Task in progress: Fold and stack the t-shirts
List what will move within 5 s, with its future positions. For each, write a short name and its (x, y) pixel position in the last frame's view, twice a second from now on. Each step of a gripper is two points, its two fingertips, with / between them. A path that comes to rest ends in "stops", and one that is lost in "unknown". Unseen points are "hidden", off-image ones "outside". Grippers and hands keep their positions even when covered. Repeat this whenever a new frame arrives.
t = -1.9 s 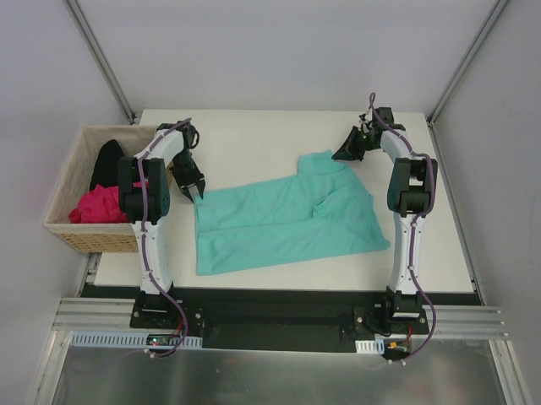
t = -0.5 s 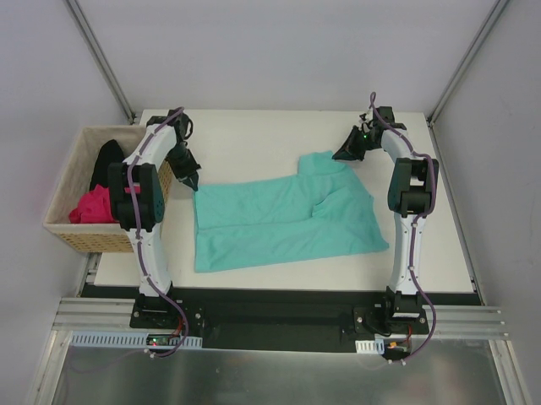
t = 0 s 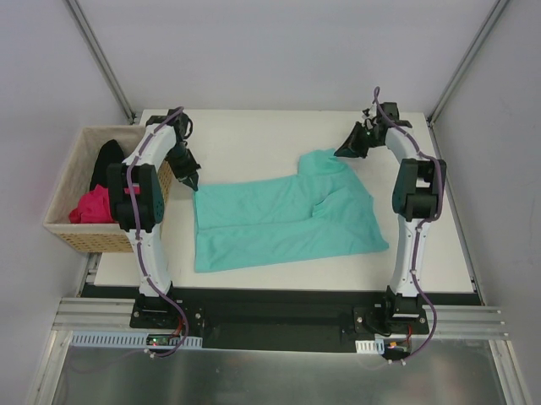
teal t-shirt: (294, 218) (293, 218) (287, 217) (287, 219) (286, 222) (285, 225) (285, 231) (285, 233) (286, 235) stops
robot's left gripper: (195, 189)/(195, 189) (194, 186)/(194, 185) (193, 189)/(193, 188) (194, 191)/(194, 191) (188, 195)/(188, 195) (186, 199)/(186, 199) (186, 208)/(187, 208) (183, 226)/(184, 225) (182, 232)/(188, 231) (183, 227)/(189, 226) (186, 224)/(191, 224)
robot's right gripper: (336, 154)/(336, 154) (339, 166)/(339, 166) (342, 166)/(342, 166) (345, 174)/(345, 174) (350, 176)/(350, 176) (353, 183)/(353, 183) (356, 198)/(356, 198) (360, 213)/(360, 213) (363, 217)/(363, 217) (363, 219)/(363, 219) (360, 225)/(368, 227)

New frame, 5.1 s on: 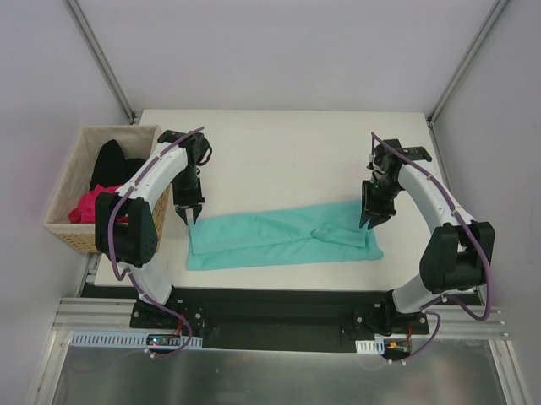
robot's left gripper: (187, 224)/(192, 223) (187, 221)/(193, 221) (187, 217)/(192, 216) (187, 217)/(193, 216) (193, 211)/(198, 211) (193, 213)/(198, 213) (191, 215)/(196, 214) (191, 216)/(196, 215) (190, 215)/(195, 215) (190, 213)/(195, 212) (190, 205)/(196, 205)
robot's right gripper: (361, 226)/(368, 227) (346, 216)/(347, 216) (329, 221)/(329, 221) (330, 236)/(330, 236) (329, 246)/(329, 246) (324, 234)/(324, 234) (322, 247)/(322, 247) (323, 243)/(323, 243) (332, 223)/(332, 223) (335, 234)/(335, 234) (342, 223)/(342, 223)

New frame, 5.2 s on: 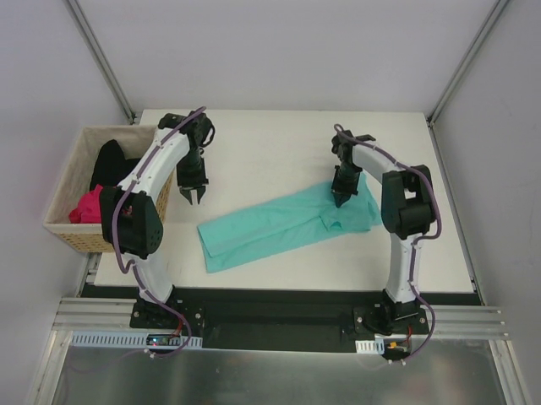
teal t-shirt: (291, 221) (286, 212) (287, 210) (287, 209) (287, 209) (287, 209) (288, 208) (283, 203) (276, 202) stops
robot's right gripper: (339, 206)/(339, 206) (328, 179)/(328, 179) (338, 151)/(343, 152) (352, 170)/(352, 170) (353, 187)/(353, 187) (353, 202)/(353, 202) (355, 198)/(355, 198) (349, 183)/(349, 183) (334, 169)/(334, 169) (332, 164)/(340, 165) (351, 161)/(358, 161)

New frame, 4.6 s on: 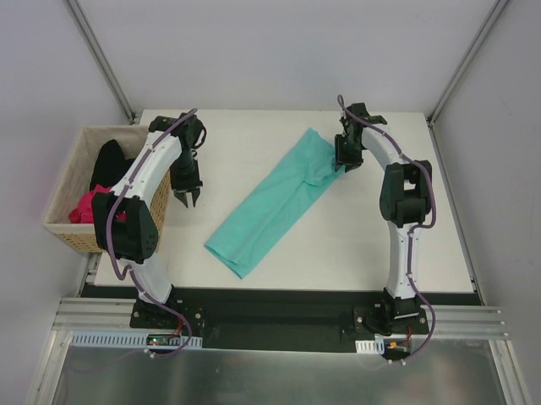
robot's left gripper: (188, 206)/(193, 205) (189, 211)/(194, 210) (187, 216)/(192, 216) (187, 216)/(192, 216) (187, 216)/(192, 216) (187, 218)/(192, 217) (187, 226)/(192, 226) (191, 227)/(196, 226) (195, 217)/(200, 216) (194, 216)/(199, 214) (193, 209)/(198, 208)
robot's right gripper: (337, 170)/(346, 170) (349, 160)/(354, 160) (331, 163)/(331, 163) (326, 163)/(326, 163) (325, 157)/(325, 157) (339, 166)/(339, 166) (343, 154)/(343, 154) (342, 172)/(343, 172) (303, 195)/(303, 195) (300, 201)/(300, 201) (298, 208)/(298, 208)

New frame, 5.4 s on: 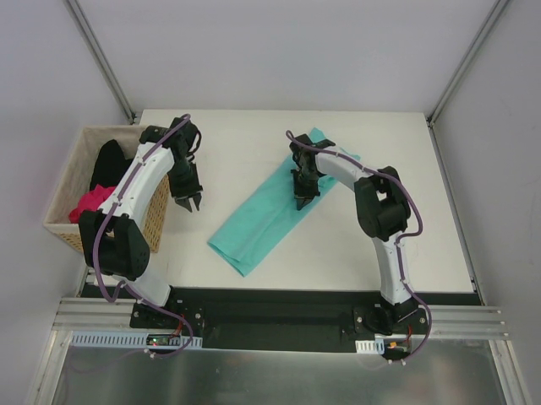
teal t-shirt: (282, 199) (292, 205) (306, 210) (308, 211) (308, 211) (308, 211) (308, 211) (307, 211) (304, 212) (292, 213) (281, 214)
robot's left gripper: (192, 209)/(197, 208) (193, 206)/(198, 205) (194, 204)/(199, 203) (194, 204)/(199, 203) (196, 195)/(201, 194) (199, 188)/(204, 187) (202, 187)/(207, 186) (200, 191)/(205, 190) (199, 195)/(204, 194) stops
robot's right gripper: (299, 208)/(299, 208) (309, 213)/(309, 213) (329, 214)/(329, 214) (339, 188)/(339, 188) (358, 160)/(358, 160) (365, 164)/(365, 164) (370, 171)/(370, 171) (370, 177)/(370, 177) (363, 175)/(363, 175) (352, 171)/(352, 171) (317, 162)/(319, 161)

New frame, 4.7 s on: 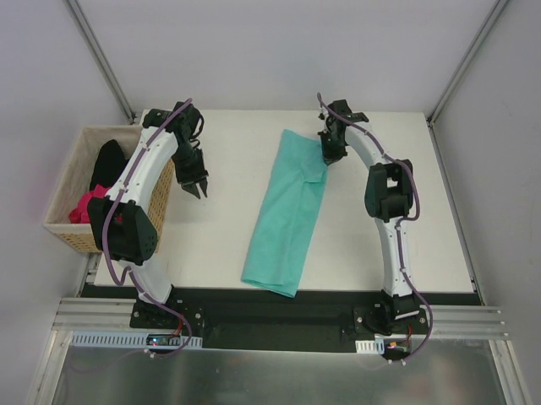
teal t-shirt: (287, 213) (281, 214) (281, 214) (281, 214) (281, 214) (281, 215) (286, 206) (294, 195) (300, 185) stops
robot's left gripper: (201, 197)/(206, 195) (203, 199)/(208, 198) (206, 196)/(210, 195) (204, 201)/(209, 200) (203, 203)/(208, 201) (203, 201)/(208, 200) (205, 194)/(210, 193) (207, 189)/(212, 188) (209, 186)/(214, 184) (225, 188)/(231, 187) (247, 205)/(253, 205)
robot's right gripper: (327, 165)/(327, 165) (332, 158)/(343, 155) (340, 161)/(340, 161) (298, 198)/(298, 198) (281, 219)/(281, 219) (277, 234)/(277, 234) (279, 228)/(279, 228) (288, 203)/(288, 203) (299, 200)/(303, 200) (319, 194)/(335, 192) (329, 233)/(344, 232)

